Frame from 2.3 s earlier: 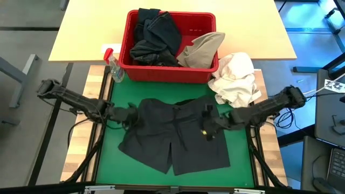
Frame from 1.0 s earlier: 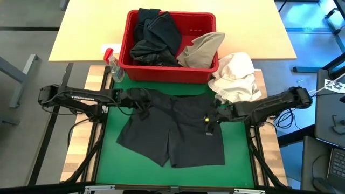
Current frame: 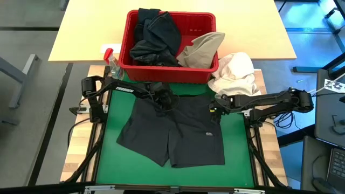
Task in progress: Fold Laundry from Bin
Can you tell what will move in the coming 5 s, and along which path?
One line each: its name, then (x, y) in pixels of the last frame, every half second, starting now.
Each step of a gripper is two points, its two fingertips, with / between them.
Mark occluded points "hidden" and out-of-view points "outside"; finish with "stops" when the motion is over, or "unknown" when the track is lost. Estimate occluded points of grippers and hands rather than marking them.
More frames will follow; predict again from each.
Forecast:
dark grey shorts: (172, 129) (172, 129) (172, 128) (167, 127) (163, 126) (159, 125) (154, 124) (151, 123) (150, 123) stops
left gripper: (173, 99)/(167, 105) (173, 100)/(168, 104) (173, 101)/(169, 104) (172, 101)/(168, 104) (166, 101)/(163, 104) (162, 109)/(159, 111) (151, 103)/(149, 108) (146, 101)/(145, 106) (145, 100)/(143, 104) (143, 99)/(142, 103) (142, 101)/(141, 103)
right gripper: (210, 105)/(211, 112) (207, 105)/(208, 110) (205, 106)/(205, 109) (192, 101)/(193, 103) (184, 97)/(185, 100) (175, 95)/(175, 98) (165, 95)/(165, 97) (158, 94)/(159, 97) (153, 94)/(154, 97) (149, 94)/(150, 97) (155, 95)/(156, 102)

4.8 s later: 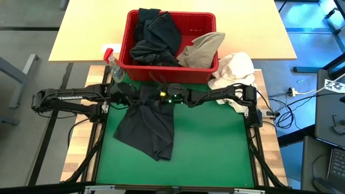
dark grey shorts: (148, 123) (148, 122) (149, 119) (151, 119) (151, 119) (151, 119) (151, 119) (147, 117) (145, 116) (147, 113) (146, 113)
left gripper: (140, 101)/(139, 103) (145, 101)/(144, 103) (148, 101)/(147, 104) (145, 101)/(142, 108) (139, 116)/(134, 124) (141, 122)/(138, 127) (137, 120)/(135, 123) (129, 113)/(128, 115) (127, 112)/(126, 114) stops
right gripper: (150, 92)/(151, 99) (162, 101)/(163, 107) (170, 113)/(171, 116) (172, 113)/(173, 117) (173, 107)/(174, 110) (173, 107)/(173, 109) (173, 107)/(173, 109) (173, 103)/(174, 108) stops

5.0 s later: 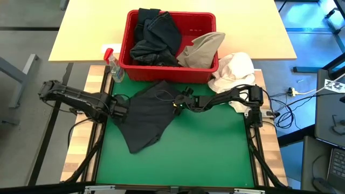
dark grey shorts: (146, 113) (146, 113) (150, 117) (151, 119) (156, 125) (165, 136) (171, 142) (171, 142) (170, 142) (168, 136) (166, 130)
left gripper: (127, 110)/(125, 114) (140, 113)/(138, 119) (137, 121)/(135, 124) (139, 120)/(136, 125) (141, 119)/(139, 124) (141, 122)/(140, 125) (143, 121)/(140, 128) (135, 128)/(132, 133) (133, 131)/(132, 134) (132, 128)/(131, 131) (132, 126)/(130, 128)
right gripper: (173, 102)/(174, 105) (169, 106)/(169, 112) (175, 114)/(175, 117) (173, 108)/(174, 113) (180, 112)/(181, 117) (195, 128)/(196, 131) (190, 107)/(191, 115) (191, 109)/(192, 115) (191, 111)/(192, 114) (190, 105)/(191, 108) (190, 99)/(190, 102)

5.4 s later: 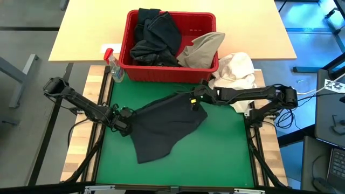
dark grey shorts: (165, 125) (165, 125) (165, 124) (164, 122) (164, 121) (164, 120) (164, 120) (163, 120) (160, 119) (157, 119) (162, 117)
left gripper: (131, 123)/(129, 126) (137, 124)/(133, 129) (139, 123)/(135, 128) (140, 117)/(138, 121) (151, 110)/(150, 116) (160, 109)/(158, 115) (162, 111)/(159, 114) (161, 112)/(158, 114) (161, 112)/(158, 114) (161, 112)/(158, 114) (164, 111)/(161, 114)
right gripper: (189, 95)/(190, 98) (190, 102)/(191, 107) (192, 109)/(193, 115) (195, 114)/(197, 118) (200, 113)/(202, 120) (203, 112)/(205, 119) (203, 111)/(205, 117) (201, 113)/(202, 117) (198, 113)/(199, 116) (195, 114)/(196, 116) (199, 107)/(200, 110)

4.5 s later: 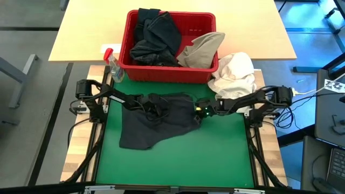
dark grey shorts: (157, 119) (162, 117) (166, 116) (168, 116) (169, 116) (163, 112) (151, 107) (148, 106) stops
left gripper: (161, 112)/(158, 114) (164, 111)/(161, 114) (165, 110)/(163, 113) (165, 109)/(162, 112) (160, 109)/(156, 113) (150, 103)/(148, 106) (150, 98)/(148, 102) (158, 96)/(155, 100) (168, 96)/(164, 100) (177, 95)/(173, 99) (173, 102)/(169, 104)
right gripper: (195, 114)/(196, 116) (199, 107)/(200, 110) (203, 107)/(204, 110) (206, 108)/(207, 111) (206, 105)/(207, 109) (201, 104)/(202, 111) (197, 105)/(195, 115) (193, 105)/(192, 117) (190, 106)/(189, 117) (187, 108)/(186, 118) (186, 104)/(187, 112)

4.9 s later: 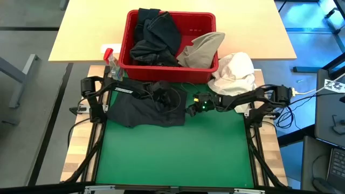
dark grey shorts: (147, 106) (148, 106) (148, 106) (148, 105) (154, 105) (160, 106) (170, 106) (182, 105) (175, 109) (171, 113) (170, 113)
left gripper: (172, 101)/(169, 104) (173, 103)/(170, 106) (173, 103)/(170, 106) (171, 101)/(168, 104) (168, 103)/(165, 105) (165, 105)/(162, 108) (161, 106)/(158, 109) (159, 106)/(157, 109) (163, 108)/(161, 110) (164, 108)/(161, 110) (158, 102)/(155, 107)
right gripper: (186, 105)/(187, 112) (184, 103)/(185, 109) (182, 104)/(183, 108) (181, 105)/(182, 108) (184, 100)/(185, 103) (188, 94)/(189, 97) (197, 88)/(198, 91) (208, 83)/(209, 86) (187, 90)/(188, 92) (176, 100)/(178, 102) (174, 104)/(175, 107)

